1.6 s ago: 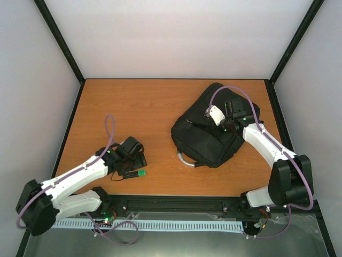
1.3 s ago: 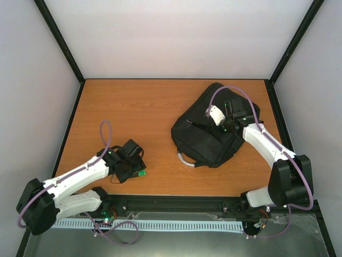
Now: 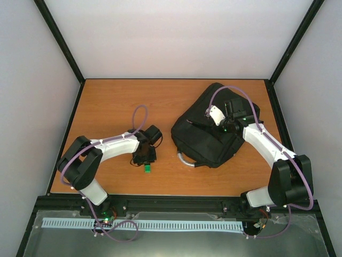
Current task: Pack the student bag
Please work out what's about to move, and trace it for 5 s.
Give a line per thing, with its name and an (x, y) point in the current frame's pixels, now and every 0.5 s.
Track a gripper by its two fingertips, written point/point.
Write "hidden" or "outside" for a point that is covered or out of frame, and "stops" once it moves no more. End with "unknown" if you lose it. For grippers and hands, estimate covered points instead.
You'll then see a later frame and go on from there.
black backpack: (214, 126) (214, 126) (214, 126) (213, 127) (213, 128) (213, 130) (212, 131) stops
black highlighter with green cap: (147, 162) (146, 162) (147, 162) (161, 153) (174, 144) (187, 141) (191, 137) (192, 132) (187, 135) (187, 134) hidden
robot's left gripper: (145, 162)/(151, 161) (139, 164)/(151, 164) (142, 167)/(152, 168) (147, 166)/(152, 167) (175, 149)/(179, 151) (190, 146)/(194, 147) (192, 140)/(197, 142) (192, 134)/(199, 137) (182, 138)/(188, 140) (184, 143)/(184, 143) (194, 132)/(194, 132)
robot's right gripper: (211, 128)/(211, 127) (211, 128)/(211, 127) (211, 128)/(211, 127) (211, 128)/(211, 127) (210, 127)/(210, 127) (208, 129)/(209, 129) (207, 130)/(207, 130) (206, 132)/(206, 132) stops

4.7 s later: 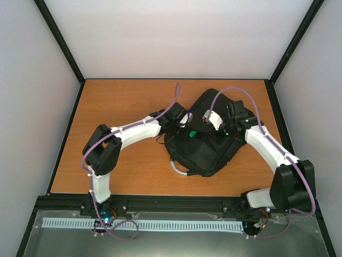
black backpack: (211, 133) (211, 133) (211, 133) (211, 133) (211, 133) (211, 133) (211, 133) (205, 129) (198, 124) stops
robot's left gripper: (188, 138)/(188, 138) (195, 132)/(195, 132) (179, 125)/(192, 127) (159, 123)/(174, 116) (158, 97)/(174, 91) (172, 115)/(183, 110) (167, 135)/(177, 132) (169, 148)/(175, 147) (171, 155)/(181, 156) (157, 138)/(169, 135) (164, 135)/(174, 132)
robot's right gripper: (205, 134)/(205, 133) (205, 133)/(206, 133) (204, 135)/(205, 133) (209, 121)/(217, 111) (226, 126)/(245, 119) (229, 125)/(246, 118) (224, 129)/(233, 125) (208, 129)/(214, 124) (208, 122)/(215, 116) (202, 122)/(208, 115) (200, 136)/(204, 130)

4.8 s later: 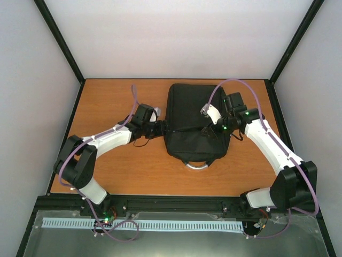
black backpack: (197, 124) (198, 124) (198, 124) (200, 124) (200, 126) (201, 127) (201, 127) (201, 128) (201, 128) stops
robot's left gripper: (162, 132)/(173, 129) (167, 137)/(175, 134) (169, 137)/(175, 135) (174, 134)/(175, 134) (177, 136)/(177, 136) (178, 138)/(178, 137) (177, 138)/(178, 138) (177, 138)/(178, 138) (178, 139)/(178, 139) (177, 141)/(177, 141) (176, 141)/(177, 141)
robot's right gripper: (200, 134)/(205, 128) (199, 139)/(204, 133) (198, 139)/(203, 134) (194, 134)/(199, 130) (183, 137)/(188, 132) (178, 142)/(182, 137) (179, 141)/(181, 138) (181, 139)/(182, 138) (184, 140)/(184, 140) (192, 142)/(192, 141) (208, 141)/(208, 141)

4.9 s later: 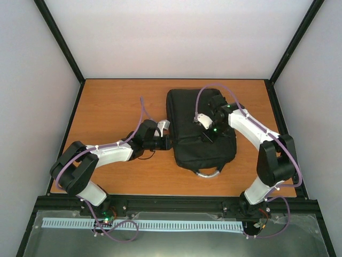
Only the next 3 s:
robot's left gripper: (176, 141)/(177, 141) (175, 142)/(176, 142) (175, 142)/(175, 142) (174, 141)/(175, 141) (166, 137)/(175, 138) (138, 100)/(160, 101) (115, 111)/(137, 113)
robot's right gripper: (204, 141)/(204, 141) (223, 142)/(223, 142) (228, 143)/(228, 143) (229, 144)/(229, 144) (230, 142)/(233, 141) (234, 108)/(252, 99) (239, 105)/(260, 103)

